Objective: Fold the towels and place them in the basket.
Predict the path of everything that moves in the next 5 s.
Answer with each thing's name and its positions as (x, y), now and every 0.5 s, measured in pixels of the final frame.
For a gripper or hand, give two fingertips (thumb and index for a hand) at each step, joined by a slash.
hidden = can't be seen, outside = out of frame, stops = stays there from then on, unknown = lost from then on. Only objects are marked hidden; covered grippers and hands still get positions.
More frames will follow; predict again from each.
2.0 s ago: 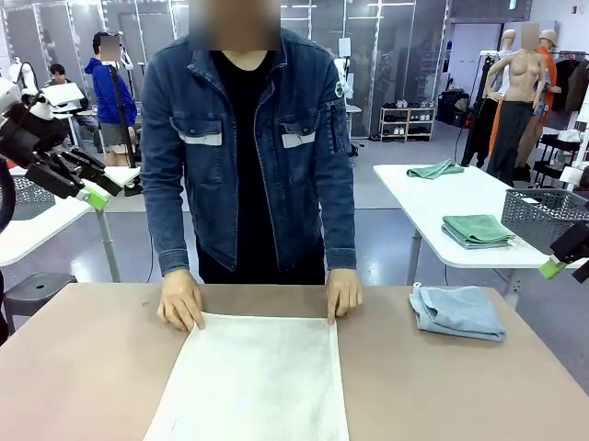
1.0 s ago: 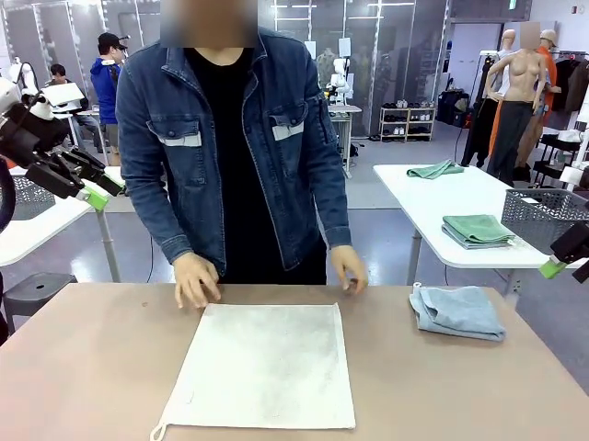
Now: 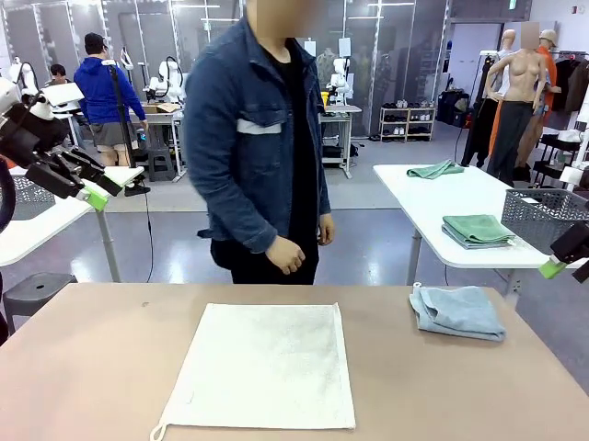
green towel: (436, 170) (436, 170) (436, 170) (436, 170) hidden hidden hidden hidden hidden (445, 171) (452, 169)
hand on the left: (304, 257)/(298, 267) (340, 244)/(331, 253) (362, 241)/(361, 249) (394, 239)/(391, 250) (394, 238)/(391, 249) (393, 220)/(388, 228) outside outside outside (450, 139)/(455, 144) (474, 130)/(479, 138)
hand on the right: (322, 241)/(324, 244) outside outside outside outside outside outside outside outside (425, 131)/(430, 135) (441, 125)/(447, 129)
robot's left gripper: (105, 205)/(120, 192) (105, 204)/(120, 191) (98, 175)/(114, 158) (116, 192)/(132, 171) (139, 242)/(156, 216) (139, 255)/(155, 228) (140, 255)/(157, 228) (146, 282)/(163, 253) (140, 356)/(158, 321) (157, 396)/(172, 359) (164, 404)/(177, 367)
robot's right gripper: (574, 281)/(544, 275) (573, 280)/(543, 275) (523, 224)/(505, 239) (441, 208)/(446, 240) (413, 239)/(424, 275) (404, 252)/(414, 286) (405, 250)/(415, 284) (394, 273)/(404, 309) (374, 334)/(377, 376) (351, 370)/(352, 413) (349, 373)/(349, 415)

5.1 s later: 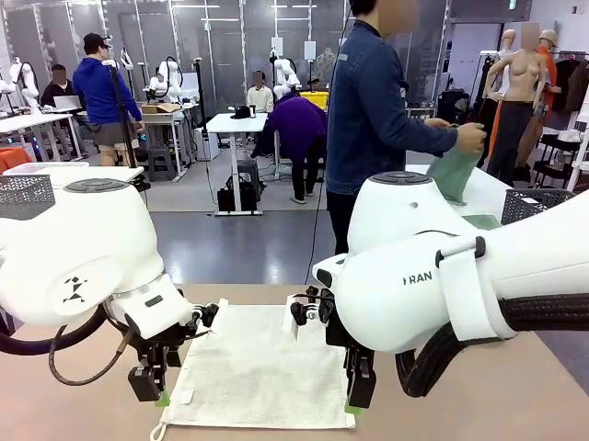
green towel: (454, 169) (470, 180) (452, 192) (447, 195) stops
hand on the left: (480, 128)/(485, 136) (467, 158)/(468, 166) (431, 184)/(427, 193) (441, 183)/(438, 192) (455, 181)/(453, 188) (453, 185)/(452, 193) (451, 189)/(451, 197) (445, 196)/(445, 204) (434, 207)/(431, 216) (422, 219)/(417, 228) (417, 214)/(412, 224)
hand on the right: (445, 123)/(451, 128) outside outside outside outside outside outside outside outside (453, 191)/(465, 187) (446, 193)/(461, 195)
robot's left gripper: (164, 404)/(177, 367) (163, 406)/(176, 369) (161, 426)/(175, 389) (164, 436)/(177, 399) (165, 439)/(178, 402) (164, 439)/(177, 403) (163, 439)/(177, 403) (166, 434)/(177, 406) (167, 431)/(176, 407) (169, 426)/(175, 408) (171, 421)/(174, 413)
robot's right gripper: (349, 373)/(349, 415) (349, 375)/(349, 417) (342, 396)/(343, 439) (343, 404)/outside (346, 407)/outside (347, 408)/outside (346, 409)/outside (348, 416)/outside (348, 418)/outside (346, 420)/(347, 435) (347, 426)/(347, 428)

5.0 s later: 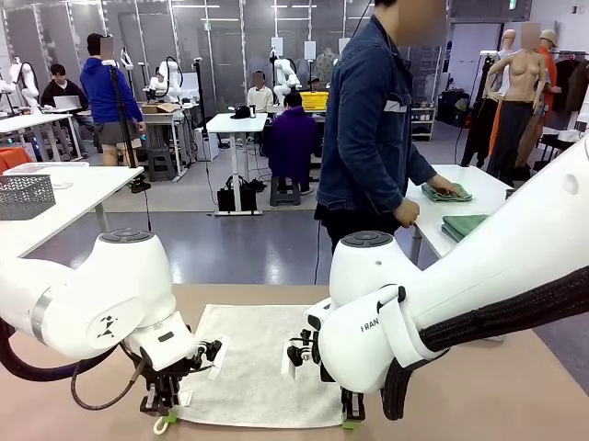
white towel: (263, 368) (263, 367) (263, 367) (263, 365) (263, 351) (264, 343) (265, 342) (265, 342) (265, 343) (265, 338) (267, 335)
green towel: (446, 192) (446, 192) (445, 189) (433, 186) (421, 192) (433, 191) hidden hidden (479, 227) stops
hand on the left: (417, 214)/(412, 224) (410, 206)/(405, 216) (402, 202)/(398, 211) (406, 204)/(401, 214) outside outside outside outside (496, 232)/(498, 241) (477, 230)/(471, 241) (381, 243)/(374, 251)
hand on the right: (446, 193)/(461, 195) (431, 181)/(445, 183) (428, 178)/(445, 180) (419, 174)/(432, 174) (410, 176)/(422, 178) (426, 175)/(441, 175) outside outside outside outside outside
robot's left gripper: (171, 421)/(174, 413) (172, 416)/(174, 412) (173, 414)/(175, 410) (174, 413)/(175, 410) (171, 378)/(172, 375) (175, 352)/(176, 349) (177, 349)/(179, 346) (178, 347)/(179, 344) (191, 326)/(193, 323) (201, 311)/(202, 309) (215, 302)/(215, 300)
robot's right gripper: (347, 426)/(347, 428) (345, 424)/(345, 425) (344, 421)/(344, 422) (344, 421)/(344, 422) (342, 388)/(342, 389) (339, 359)/(339, 360) (341, 358)/(341, 359) (340, 357)/(340, 358) (332, 338)/(332, 339) (337, 320)/(337, 321) (329, 308)/(329, 309)

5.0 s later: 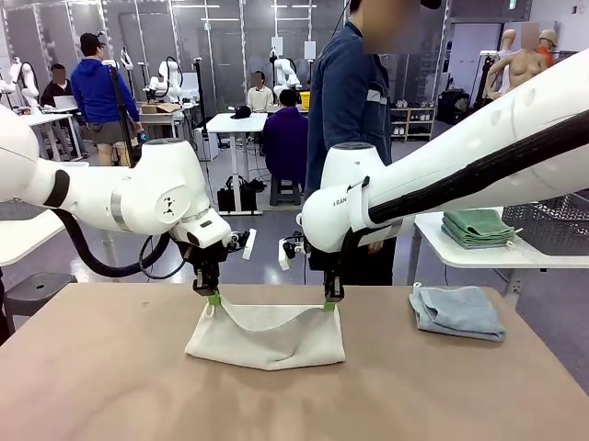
green towel: (478, 223) (478, 223) (478, 223) (477, 223) (476, 223) (464, 222) (472, 211) (488, 191) hidden hidden hidden
stack of green and gray towels: (478, 232) (478, 232) (478, 232) (477, 231) (475, 231) (462, 231) (472, 224) (490, 209) hidden hidden hidden
gray perforated basket: (552, 220) (552, 220) (552, 220) (552, 220) (552, 220) (550, 220) (516, 208) (468, 190) (462, 186) (462, 186) hidden
hand on the left: (381, 243)/(374, 251) (392, 242)/(381, 250) (430, 239)/(421, 250) (490, 234)/(484, 247) (487, 239)/(480, 249) (468, 238)/(467, 249) (475, 219)/(479, 230) (497, 191)/(503, 203) outside outside outside
robot's left gripper: (215, 302)/(215, 300) (215, 298)/(215, 296) (211, 296)/(212, 294) (208, 296)/(208, 294) (205, 301)/(206, 295) (206, 298)/(206, 280) (175, 285)/(180, 268) (145, 264)/(157, 248) (153, 272)/(167, 257) (147, 266)/(160, 252) (151, 267)/(162, 253)
robot's right gripper: (329, 308)/(329, 309) (330, 302)/(330, 302) (332, 293)/(332, 294) (336, 294)/(336, 295) (336, 290)/(336, 296) (333, 276)/(332, 292) (346, 266)/(342, 286) (368, 256)/(354, 269) (366, 277)/(337, 270) (360, 285)/(332, 269) (356, 283)/(329, 265)

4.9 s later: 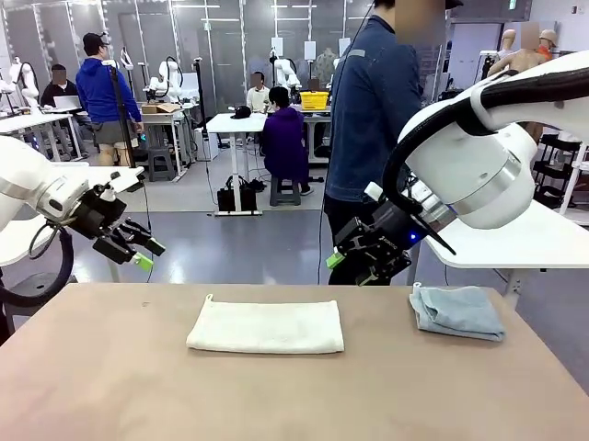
hand on the left: outside outside outside outside outside outside outside (289, 266)/(284, 276) (268, 268)/(262, 276) (233, 255)/(229, 264) (271, 254)/(269, 261)
robot's right gripper: (356, 283)/(329, 265) (356, 283)/(329, 265) (360, 287)/(331, 273) (350, 309)/(318, 298) (352, 317)/(321, 310) (349, 316)/(318, 311) (349, 322)/(319, 317) (347, 327)/(320, 323) (342, 328)/(323, 325) (338, 328)/(326, 326) (332, 326)/(330, 326)

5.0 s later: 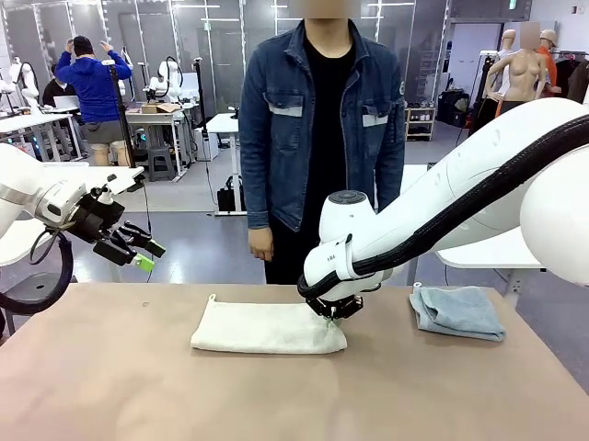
white towel: (270, 328) (284, 327) (298, 327) (313, 326) (302, 326) (290, 326) (282, 326) (280, 327) stops
robot's right gripper: (332, 326)/(330, 326) (345, 324)/(343, 324) (372, 326)/(370, 326) (374, 309)/(372, 309) (339, 293)/(337, 293) (305, 293)/(303, 293) (278, 297)/(276, 297) (269, 298)/(267, 298) (271, 302)/(257, 297) (274, 301)/(249, 292) (313, 300)/(283, 294)

